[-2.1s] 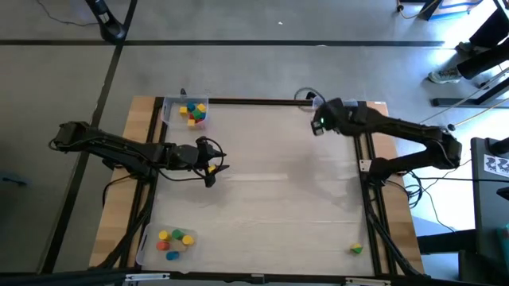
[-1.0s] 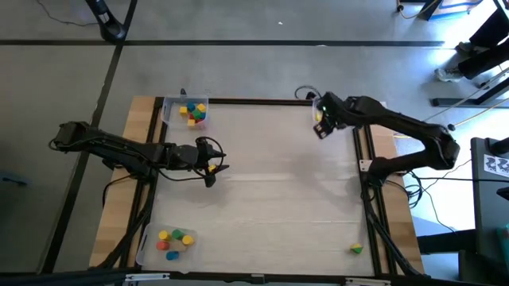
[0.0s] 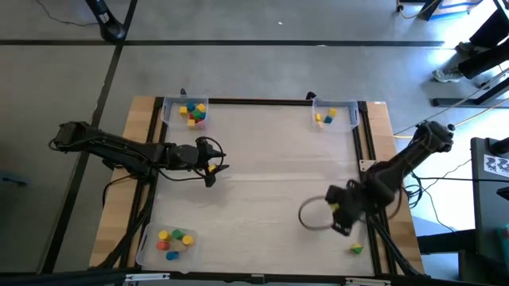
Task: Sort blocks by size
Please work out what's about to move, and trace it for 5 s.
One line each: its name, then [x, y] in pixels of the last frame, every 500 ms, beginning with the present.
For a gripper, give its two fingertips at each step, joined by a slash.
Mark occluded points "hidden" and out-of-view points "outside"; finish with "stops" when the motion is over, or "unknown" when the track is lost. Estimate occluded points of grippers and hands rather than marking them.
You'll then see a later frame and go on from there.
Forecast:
small green triangular block: [357, 250] hidden hidden hidden hidden hidden hidden hidden hidden [330, 118] [330, 118]
robot's right gripper: [335, 218]/[340, 206] [351, 255]/[353, 241] [356, 255]/[358, 241] [357, 251]/[358, 242] [358, 248]/[358, 246] [337, 208]/[338, 207] [326, 157]/[327, 156] [325, 112]/[326, 111] [326, 114]/[332, 111] [321, 161]/[327, 155] [336, 212]/[339, 208]

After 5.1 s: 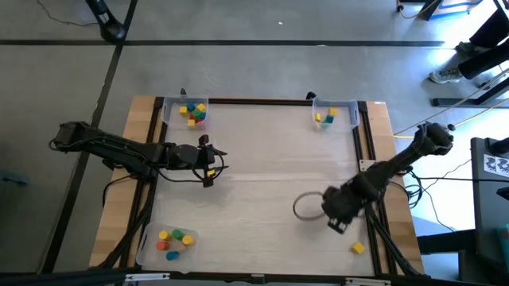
yellow cube: [358, 248] [358, 248] hidden hidden hidden hidden hidden hidden hidden hidden [289, 127]
robot's right gripper: [342, 219]/[344, 216] [364, 247]/[364, 247] [358, 249]/[358, 249] [338, 237]/[338, 237] [318, 214]/[318, 214] [317, 203]/[317, 202] [315, 213]/[320, 201] [312, 212]/[316, 202] [306, 198]/[309, 193] [310, 132]/[316, 128] [302, 117]/[307, 114]

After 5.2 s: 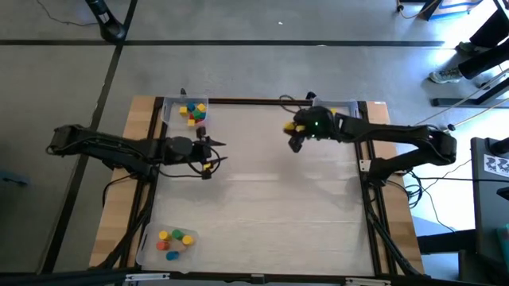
yellow cube: [289, 127] [263, 145] [249, 149] [245, 149] [243, 148] [241, 148] [240, 148] [238, 146] [224, 132] [203, 108] hidden
robot's left gripper: [226, 147]/[227, 158] [230, 141]/[232, 153] [242, 140]/[243, 152] [243, 142]/[244, 154] [245, 146]/[245, 158] [245, 146]/[245, 158] [245, 146]/[245, 156] [245, 147]/[245, 154] [230, 132]/[231, 139] [197, 103]/[201, 108] [183, 99]/[191, 104]
robot's right gripper: [286, 130]/[290, 125] [261, 150]/[262, 144] [245, 154]/[245, 149] [243, 150]/[243, 145] [243, 147]/[243, 143] [237, 151]/[237, 146] [237, 152]/[237, 148] [237, 151]/[237, 145] [247, 146]/[249, 134] [250, 145]/[255, 134] [251, 145]/[255, 134]

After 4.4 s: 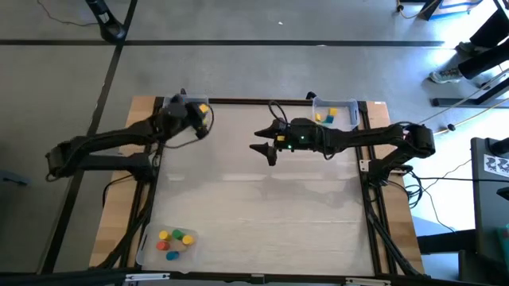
yellow cube: [203, 108] hidden hidden [187, 116] stops
robot's left gripper: [205, 108]/[209, 113] [185, 100]/[192, 104] [198, 103]/[206, 110] [216, 132]/[216, 135] [210, 144]/[210, 144] [207, 146]/[207, 147] [207, 147]/[207, 147] [205, 149]/[204, 150] stops
robot's right gripper: [250, 145]/[255, 133] [251, 145]/[255, 134] [251, 145]/[255, 134] [261, 141]/[263, 137] [277, 141]/[278, 140] [289, 145]/[289, 145] [290, 148]/[290, 147] [302, 144]/[302, 144] [311, 154]/[311, 154] [320, 151]/[320, 150] [320, 151]/[320, 151]

